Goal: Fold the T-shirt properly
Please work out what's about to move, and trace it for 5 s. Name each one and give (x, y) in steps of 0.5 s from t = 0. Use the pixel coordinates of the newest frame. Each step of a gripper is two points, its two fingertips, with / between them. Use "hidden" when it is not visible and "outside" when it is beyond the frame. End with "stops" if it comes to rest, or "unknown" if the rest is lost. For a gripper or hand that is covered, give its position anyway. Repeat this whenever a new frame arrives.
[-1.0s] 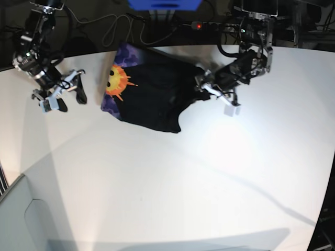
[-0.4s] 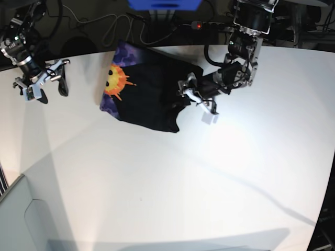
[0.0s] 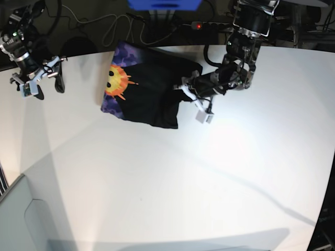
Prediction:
black T-shirt with sun print: (148, 85) (144, 92) (136, 108) (136, 109) (140, 106) stops
robot's left gripper: (181, 95)/(178, 96) (165, 117)/(162, 115) (136, 135)/(135, 132) (134, 138)/(133, 129) (145, 160)/(140, 139) (191, 197)/(174, 180) (302, 149)/(282, 148) (321, 104)/(302, 107) (321, 82)/(303, 88) (319, 79)/(302, 84) (319, 77)/(302, 82)
robot's right gripper: (56, 97)/(39, 101) (28, 89)/(11, 89) (17, 82)/(1, 80) (20, 81)/(3, 79) (31, 87)/(13, 87) (65, 101)/(51, 103) (110, 133)/(109, 134) (127, 142)/(126, 142) (112, 149)/(111, 149) (102, 100)/(101, 100) (101, 93)/(101, 94)

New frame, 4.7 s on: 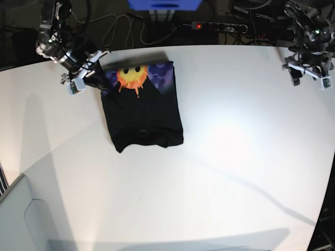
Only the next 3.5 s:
robot's left gripper: (319, 79)/(302, 85) (319, 77)/(302, 83) (319, 77)/(302, 83) (319, 77)/(302, 82) (318, 73)/(301, 79) (315, 58)/(314, 58) (295, 13)/(295, 13) outside
robot's right gripper: (101, 93)/(101, 93) (102, 107)/(101, 108) (100, 102)/(99, 102) (153, 101)/(152, 101) (165, 87)/(164, 87) (120, 90)/(119, 90) (83, 48)/(82, 48) (101, 13)/(100, 13)

